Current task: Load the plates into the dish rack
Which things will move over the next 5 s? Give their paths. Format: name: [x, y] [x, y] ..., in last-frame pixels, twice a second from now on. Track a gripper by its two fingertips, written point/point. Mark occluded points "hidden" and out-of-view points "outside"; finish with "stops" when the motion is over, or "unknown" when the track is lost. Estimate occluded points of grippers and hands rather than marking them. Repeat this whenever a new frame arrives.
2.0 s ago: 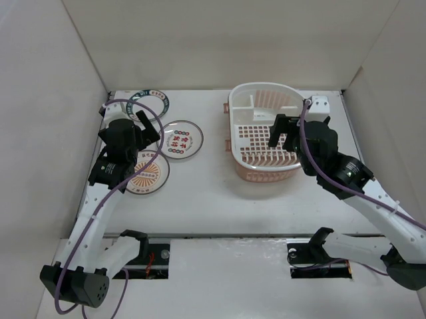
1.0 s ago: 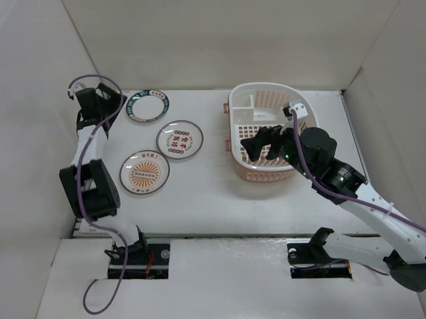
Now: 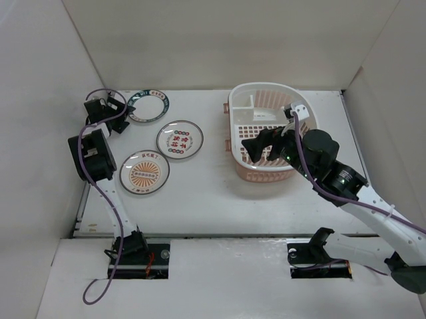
green-rimmed plate: [148, 106] [149, 106] [150, 103] [148, 69] [190, 82] [201, 88] [210, 99] [273, 105] [268, 126] [266, 140] hidden
robot's left gripper: [129, 121]/[135, 109] [138, 117]/[138, 116] [136, 115]/[136, 115] [126, 75]/[127, 74] [165, 83]/[166, 83] [175, 85]/[175, 85] [165, 86]/[184, 79] [161, 91]/[188, 85] [155, 95]/[183, 88] stops
robot's right gripper: [243, 140]/[265, 131] [238, 139]/[260, 131] [233, 138]/[255, 129] [231, 118]/[251, 113] [226, 87]/[239, 78] [220, 94]/[227, 91] [230, 104]/[231, 104] [290, 115]/[291, 115] [282, 131]/[283, 131] [282, 143]/[282, 143] [278, 148]/[278, 148]

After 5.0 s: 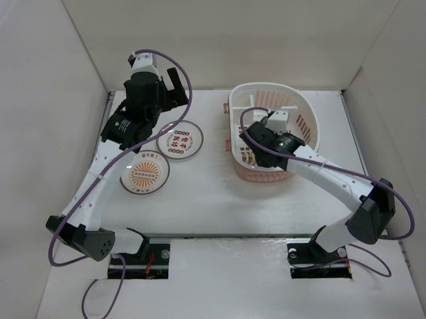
plate with red characters: [180, 140] [180, 140] [180, 140] [180, 140] [180, 140] [180, 140] [180, 140] [185, 136] [184, 114] [180, 87] [192, 105]
robot's left gripper: [155, 96]/[183, 89] [156, 96]/[184, 89] [157, 97]/[184, 91] [158, 101]/[184, 94] [140, 113]/[161, 105] [145, 128]/[160, 120] [156, 129]/[165, 125] [166, 130]/[169, 129] [167, 124]/[167, 123] [155, 73]/[155, 74] [169, 86]/[169, 86]
robot's right gripper: [277, 148]/[278, 148] [273, 150]/[274, 150] [263, 152]/[274, 153] [261, 142]/[280, 145] [260, 142]/[287, 139] [249, 154]/[272, 139] [251, 153]/[274, 139] [250, 152]/[273, 138] [251, 148]/[276, 135] [233, 115]/[258, 104] [223, 105]/[238, 92]

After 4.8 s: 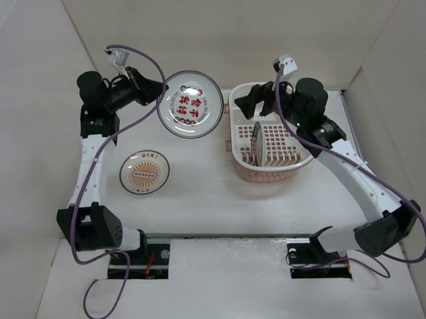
plate with red characters: [190, 104] [193, 106] [199, 105] [252, 111] [287, 120] [279, 134] [274, 140] [271, 142] stops
robot's left gripper: [166, 84]/[167, 84] [170, 85]/[170, 85] [164, 81]/[174, 87] [142, 82]/[161, 76] [138, 83]/[158, 77] [138, 83]/[158, 77] [136, 83]/[157, 76] [136, 83]/[156, 76] [136, 83]/[156, 76] [136, 83]/[156, 77] [135, 90]/[155, 79]
robot's right gripper: [235, 100]/[255, 90] [213, 111]/[226, 100] [215, 107]/[216, 107] [302, 104]/[303, 105] [301, 127]/[302, 127] [291, 141]/[292, 141] [286, 145]/[287, 145] [283, 149]/[284, 149] [279, 149]/[286, 150] [276, 150]/[293, 152] [278, 135]/[303, 139]

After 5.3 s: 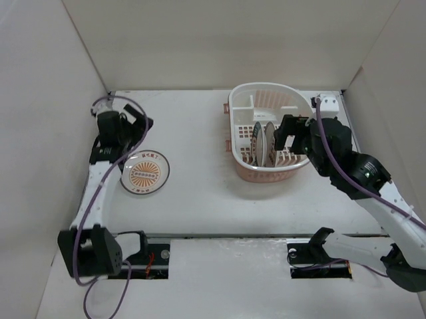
orange sunburst plate: [144, 172] [144, 172] [144, 172] [145, 172] [146, 168] [151, 161] [162, 149] [188, 128] [200, 137] [206, 126] [229, 116]
robot's left gripper: [136, 136]/[151, 119] [139, 174]/[147, 153] [149, 198]/[154, 176] [145, 198]/[148, 179] [146, 190]/[147, 181] [148, 182]/[148, 180] [146, 162]/[146, 161] [165, 135]/[166, 135] [173, 134]/[174, 134] [170, 130]/[171, 131] [137, 125]/[158, 117]
robot's right gripper: [275, 131]/[303, 131] [261, 139]/[287, 132] [265, 139]/[290, 132] [264, 140]/[289, 132] [266, 140]/[291, 132] [270, 140]/[294, 132] [263, 138]/[286, 129] [231, 119]/[252, 107] [223, 121]/[234, 106] [216, 130]/[216, 130] [274, 100]/[275, 100]

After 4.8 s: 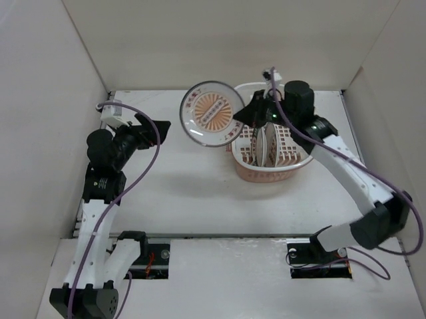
orange sunburst plate: [212, 114] [252, 118] [292, 123] [291, 131] [288, 138] [284, 141] stops
robot's left gripper: [148, 125]/[168, 121] [138, 131]/[159, 123] [141, 133]/[163, 126] [140, 133]/[163, 126] [139, 134]/[162, 126] stops
robot's right gripper: [234, 116]/[234, 116] [324, 107]/[325, 107] [311, 129]/[312, 129] [305, 135]/[306, 135] [300, 141]/[301, 141] [297, 145]/[298, 145] [297, 147]/[297, 147] [294, 148]/[297, 148] [289, 148]/[300, 150] [289, 147]/[307, 150] [287, 136]/[315, 141]

